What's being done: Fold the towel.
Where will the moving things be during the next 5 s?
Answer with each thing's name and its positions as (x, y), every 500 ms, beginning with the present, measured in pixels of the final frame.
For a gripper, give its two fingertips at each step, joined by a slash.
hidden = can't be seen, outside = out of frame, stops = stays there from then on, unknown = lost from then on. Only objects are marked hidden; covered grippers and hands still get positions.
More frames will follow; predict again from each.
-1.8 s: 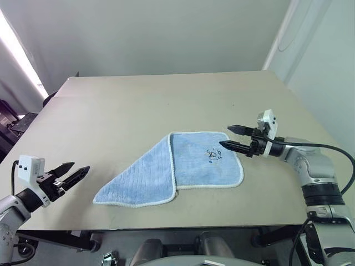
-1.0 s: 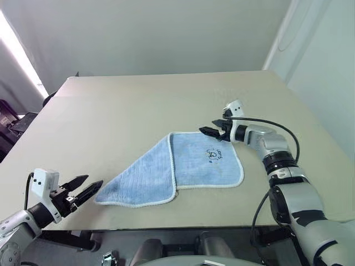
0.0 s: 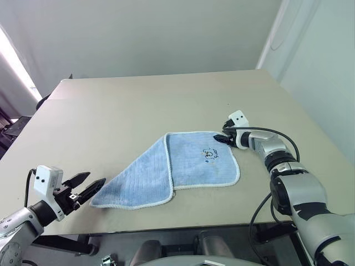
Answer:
light blue towel: (172, 169) (172, 169) (172, 169) (172, 169) (173, 169) (171, 167) (164, 158) (162, 140) (167, 127) (171, 129) (170, 161)
left gripper: (90, 172)/(106, 178) (95, 167)/(111, 174) (144, 178)/(155, 193) (171, 187)/(178, 206) (171, 191)/(175, 202) (161, 186)/(162, 188) (121, 153)/(122, 155) (106, 106)/(106, 108) (101, 111)/(102, 113) (96, 136)/(97, 139) (86, 180)/(88, 182)
right gripper: (213, 137)/(222, 131) (216, 135)/(217, 133) (216, 135)/(218, 133) (218, 136)/(219, 134) (219, 136)/(221, 134) (220, 136)/(222, 134) (225, 128)/(228, 126) (226, 113)/(228, 111) (234, 106)/(236, 104) (241, 119)/(244, 117) (246, 167)/(249, 165)

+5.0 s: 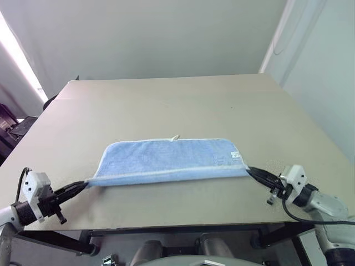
light blue towel: (170, 161) (172, 155) (172, 154) (172, 154) (172, 154) (168, 154) (161, 155) (161, 154) (188, 158) (193, 160) (184, 161)
left gripper: (87, 181)/(88, 183) (86, 165)/(87, 167) (99, 150)/(101, 152) (98, 139)/(109, 144) (117, 133)/(128, 144) (140, 144)/(147, 159) (151, 151)/(158, 167) (150, 149)/(157, 164) (144, 146)/(151, 161) (146, 145)/(153, 159) (147, 147)/(155, 162)
right gripper: (246, 170)/(248, 167) (246, 137)/(249, 135) (236, 138)/(239, 135) (227, 135)/(239, 127) (242, 141)/(251, 142) (241, 153)/(247, 160) (226, 149)/(232, 157) (214, 146)/(218, 149) (248, 160)/(251, 162) (235, 159)/(237, 160) (201, 161)/(204, 160)

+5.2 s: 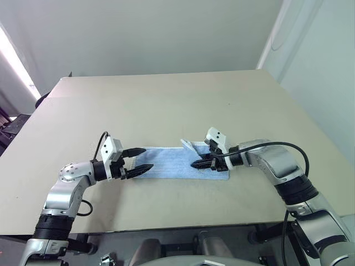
light blue towel: (180, 162) (179, 163) (179, 163) (179, 163) (179, 163) (179, 163) (180, 163) (170, 164) (168, 163) (171, 163) (173, 164)
left gripper: (146, 150)/(154, 165) (142, 146)/(150, 161) (133, 144)/(142, 158) (114, 156)/(126, 164) (115, 163)/(126, 166) (125, 164)/(132, 165) (135, 165)/(138, 165) (136, 163)/(137, 162) (148, 153)/(149, 151) (168, 155)/(170, 154) (182, 154)/(185, 153)
right gripper: (190, 165)/(194, 163) (183, 152)/(187, 137) (177, 171)/(183, 152) (181, 156)/(188, 141) (184, 146)/(193, 135) (187, 145)/(197, 135) (190, 144)/(201, 136) (196, 149)/(207, 138) (203, 161)/(211, 145) (209, 167)/(218, 151) (213, 166)/(224, 150)

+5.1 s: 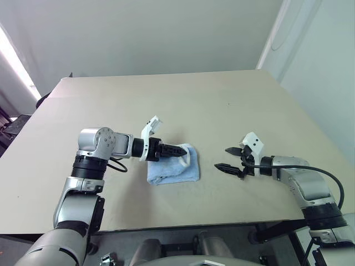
light blue towel: (173, 164) (173, 164) (173, 164) (173, 164) (173, 164) (176, 157) (179, 150) (204, 132) (223, 133) (224, 135) (225, 137)
left gripper: (185, 154)/(187, 152) (163, 140)/(174, 151) (178, 151)/(187, 169) (178, 146)/(187, 165) (160, 140)/(170, 161) (157, 140)/(168, 161) (154, 141)/(166, 160) (148, 131)/(161, 150) (141, 122)/(155, 140) (139, 122)/(154, 138) (137, 120)/(152, 136)
right gripper: (214, 165)/(225, 150) (211, 162)/(221, 147) (206, 155)/(218, 143) (201, 151)/(210, 144) (185, 158)/(192, 161) (185, 153)/(191, 155) (186, 147)/(190, 149) (209, 131)/(212, 133) (227, 134)/(230, 137) (237, 138)/(241, 142) (245, 138)/(251, 138)

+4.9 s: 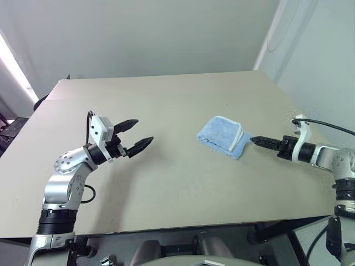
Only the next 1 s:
left gripper: (139, 120)/(154, 137) (131, 117)/(148, 132) (125, 120)/(141, 135)
right gripper: (250, 139)/(255, 143) (223, 134)/(237, 120) (220, 127)/(234, 116)

